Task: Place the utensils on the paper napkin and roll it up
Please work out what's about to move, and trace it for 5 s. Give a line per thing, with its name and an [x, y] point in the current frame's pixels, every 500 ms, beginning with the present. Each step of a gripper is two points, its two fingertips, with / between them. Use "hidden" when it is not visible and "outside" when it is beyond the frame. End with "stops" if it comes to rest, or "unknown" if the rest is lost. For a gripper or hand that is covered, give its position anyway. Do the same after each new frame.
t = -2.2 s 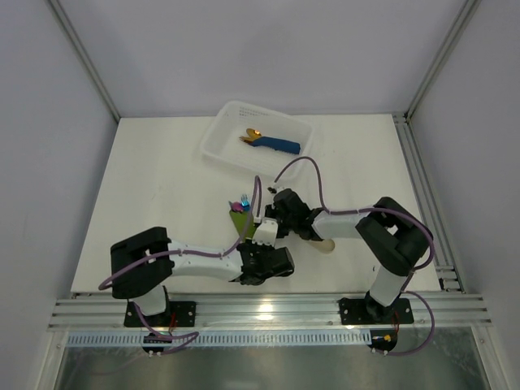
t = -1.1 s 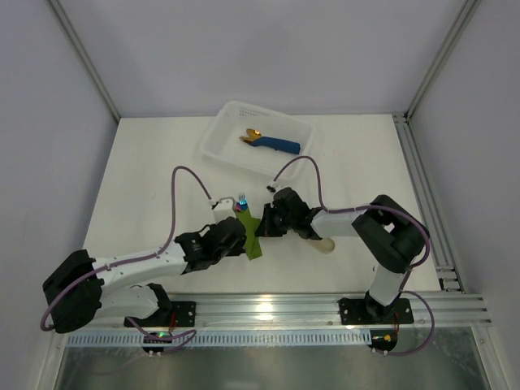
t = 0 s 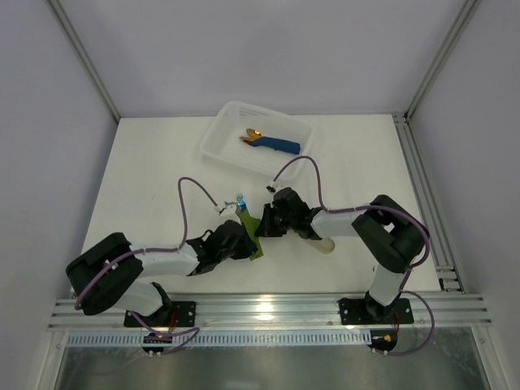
robot's left gripper: [256, 246]/[256, 246] [259, 251]/[259, 251] [260, 254]/[260, 254] [261, 255]/[261, 255] [261, 255]/[261, 255] [259, 256]/[259, 256] [258, 256]/[258, 256] stops
robot's right gripper: [256, 234]/[256, 234] [256, 235]/[256, 235] [256, 235]/[256, 235] [257, 234]/[260, 233] [257, 236]/[264, 235] [262, 238]/[262, 238] [260, 236]/[260, 236] [264, 238]/[265, 238] [262, 241]/[268, 239] [258, 244]/[264, 243] [257, 235]/[257, 235]

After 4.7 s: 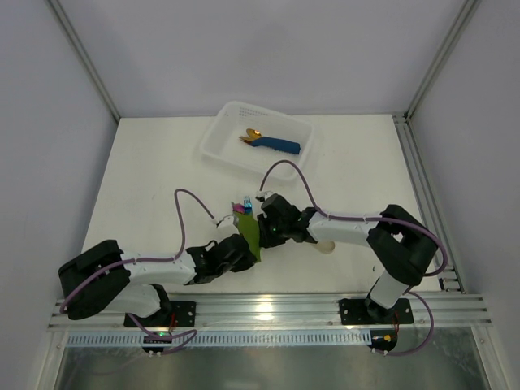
robot's left gripper: [255, 258]/[255, 258] [255, 258]/[255, 258] [255, 258]/[255, 258] [253, 258]/[253, 258] [240, 240]/[247, 239] [238, 225]/[238, 225] [245, 224]/[245, 224] [247, 225]/[247, 225] stops
robot's right gripper: [261, 244]/[264, 243] [253, 231]/[253, 231] [257, 233]/[257, 233] [255, 232]/[255, 232] [252, 231]/[252, 231] [251, 231]/[251, 231] [251, 231]/[251, 231] [251, 231]/[251, 231] [257, 243]/[257, 243] [246, 248]/[247, 248] [250, 257]/[250, 257]

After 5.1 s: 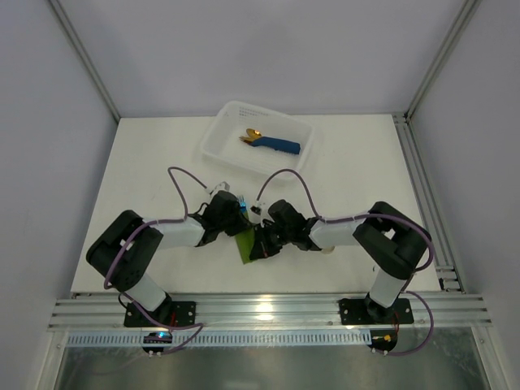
robot's left gripper: [250, 225]/[250, 225] [250, 225]/[250, 225] [251, 226]/[251, 226] [251, 227]/[251, 227] [254, 228]/[254, 228] [254, 228]/[254, 228] [253, 229]/[253, 229] [245, 229]/[250, 227] [231, 225]/[244, 221] [239, 236]/[239, 236] [251, 231]/[251, 231]
robot's right gripper: [251, 258]/[251, 258] [262, 262]/[263, 262] [261, 246]/[266, 244] [256, 248]/[263, 247] [252, 249]/[259, 248] [250, 250]/[256, 249] [253, 250]/[254, 250] stops

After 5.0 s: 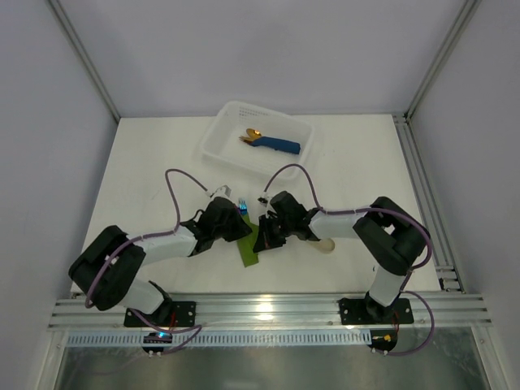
robot's left gripper: [251, 230]/[251, 230] [253, 231]/[253, 231] [255, 231]/[255, 231] [257, 231]/[257, 231] [257, 231]/[257, 231] [243, 220]/[247, 219] [227, 249]/[238, 243] [225, 252]/[239, 241] [234, 240]/[235, 239] [238, 236]/[238, 236] [247, 227]/[247, 227]

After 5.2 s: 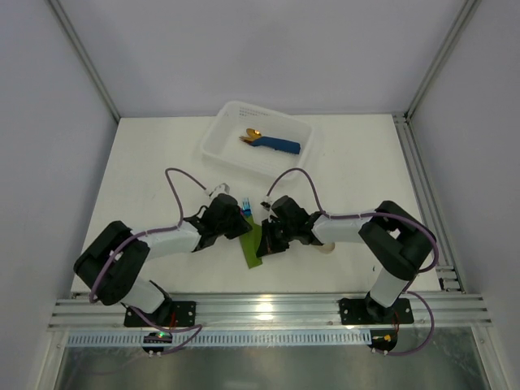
robot's left gripper: [251, 227]/[251, 227] [252, 227]/[252, 227] [255, 226]/[255, 226] [255, 225]/[255, 225] [255, 225]/[255, 225] [255, 225]/[255, 225] [255, 225]/[255, 225] [255, 226]/[255, 226] [255, 226]/[255, 226] [251, 228]/[251, 228] [235, 225]/[244, 221]
robot's right gripper: [258, 255]/[258, 255] [256, 251]/[262, 250] [252, 244]/[260, 243] [253, 241]/[259, 241] [255, 240]/[256, 240] [256, 250]/[264, 249] [250, 255]/[257, 255] [250, 253]/[256, 254] [252, 252]/[253, 252] stops

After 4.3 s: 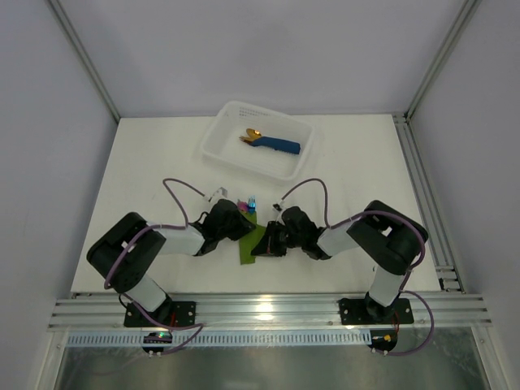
robot's left gripper: [254, 226]/[254, 226] [245, 225]/[248, 224] [225, 242]/[237, 235] [221, 252]/[236, 241] [228, 250]/[242, 238] [234, 251]/[247, 238] [236, 251]/[249, 237] [234, 253]/[248, 239] [236, 254]/[249, 239] [243, 253]/[253, 237] [246, 252]/[254, 235]

